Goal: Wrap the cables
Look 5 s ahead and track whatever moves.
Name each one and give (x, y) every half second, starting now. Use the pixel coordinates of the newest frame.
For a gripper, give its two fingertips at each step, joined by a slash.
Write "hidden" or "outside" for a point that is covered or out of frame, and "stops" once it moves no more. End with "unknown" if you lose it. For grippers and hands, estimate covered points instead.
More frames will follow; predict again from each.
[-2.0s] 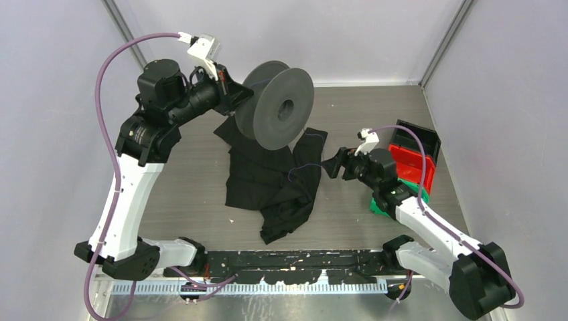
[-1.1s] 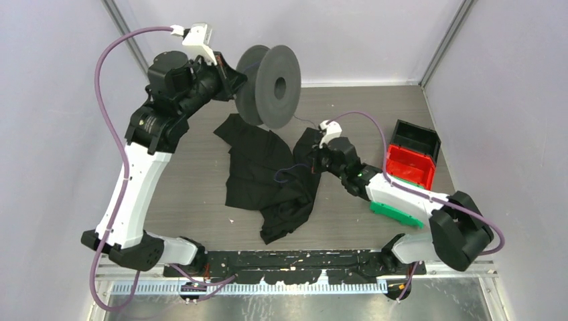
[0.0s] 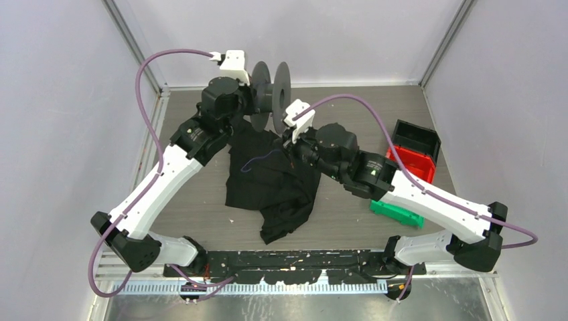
grey cable spool: (271, 97) (278, 128) (279, 143) (274, 130) (262, 108) (260, 102) (261, 101) (262, 100) (256, 92) (262, 108) (278, 133)
thin purple cable: (266, 151) (288, 124) (302, 130) (308, 138) (296, 121) (272, 122) (272, 125) (271, 121) (266, 128) (268, 137) (278, 134)
robot's left gripper: (253, 90)/(254, 90) (266, 114)/(267, 114) (270, 130)/(270, 131) (260, 116)/(261, 117) (241, 97)/(241, 98) (237, 91)/(237, 92) (237, 91)/(238, 91) (238, 89)/(239, 89) (232, 84)/(233, 84) (245, 102)/(246, 102) (264, 122)/(265, 122)
robot's right gripper: (276, 141)/(276, 141) (304, 113)/(304, 113) (327, 123)/(329, 121) (318, 143)/(337, 134) (317, 145)/(342, 136) (312, 132)/(331, 135) (299, 136)/(314, 137) (288, 148)/(297, 148) (281, 164)/(281, 164) (262, 164)/(262, 164) (289, 113)/(289, 113)

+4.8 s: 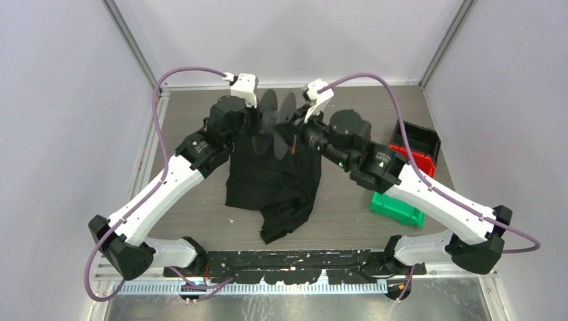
grey cable spool: (275, 124) (282, 149) (286, 163) (285, 161) (286, 149) (290, 141) (293, 135) (289, 135) (286, 133) (292, 130) (311, 128)
thin purple cable: (276, 129) (283, 142) hidden hidden hidden hidden hidden hidden hidden hidden hidden
robot's left gripper: (260, 113)/(260, 113) (271, 141)/(272, 141) (273, 147)/(274, 147) (277, 129)/(277, 129) (280, 123)/(280, 123) (281, 121)/(281, 120) (279, 121)/(279, 120) (270, 131)/(270, 131) (263, 134)/(263, 134) (271, 128)/(271, 127) (294, 123)/(294, 123)
robot's right gripper: (276, 125)/(276, 125) (307, 104)/(307, 104) (309, 133)/(310, 133) (314, 143)/(314, 143) (322, 145)/(322, 145) (323, 146)/(323, 146) (312, 150)/(312, 150) (305, 151)/(305, 150) (302, 149)/(302, 149) (302, 138)/(302, 138) (322, 131)/(322, 131)

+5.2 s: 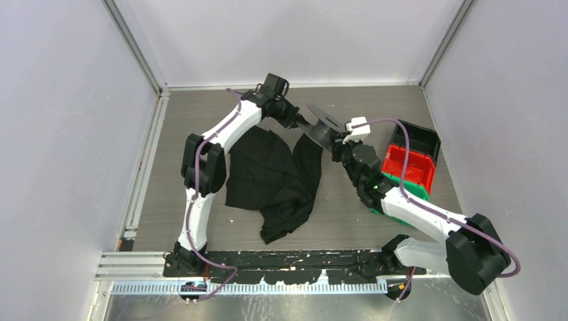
grey cable spool: (322, 129) (339, 141) (346, 149) (343, 150) (342, 149) (340, 148) (340, 148) (335, 146) stops
robot's left gripper: (307, 125)/(307, 124) (332, 139)/(332, 138) (339, 145)/(339, 145) (336, 148)/(338, 146) (333, 147)/(336, 144) (328, 148)/(332, 144) (320, 156)/(327, 150) (311, 169)/(320, 162) (307, 177)/(316, 170) (306, 174)/(315, 169) (309, 167)/(318, 162)
robot's right gripper: (332, 136)/(332, 136) (346, 153)/(347, 153) (349, 161)/(349, 161) (346, 160)/(346, 160) (345, 159)/(345, 159) (346, 161)/(346, 161) (345, 161)/(345, 162) (346, 163)/(347, 163) (343, 163)/(343, 163) (337, 162)/(344, 165) (342, 155)/(360, 161)

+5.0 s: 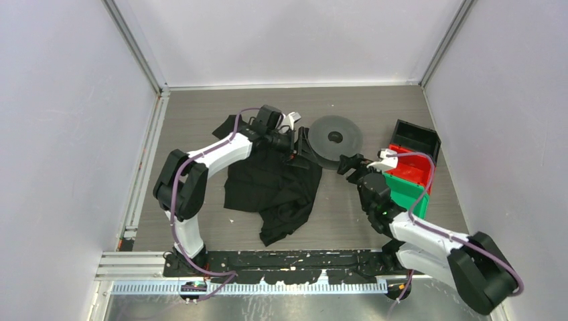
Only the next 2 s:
robot's left gripper: (309, 167)/(318, 162) (306, 149)/(314, 145) (257, 120)/(271, 118) (205, 137)/(231, 130) (200, 141)/(227, 134)
robot's right gripper: (343, 156)/(360, 162) (362, 148)/(387, 156) (389, 120)/(420, 133) (373, 127)/(404, 137) (372, 130)/(402, 141)

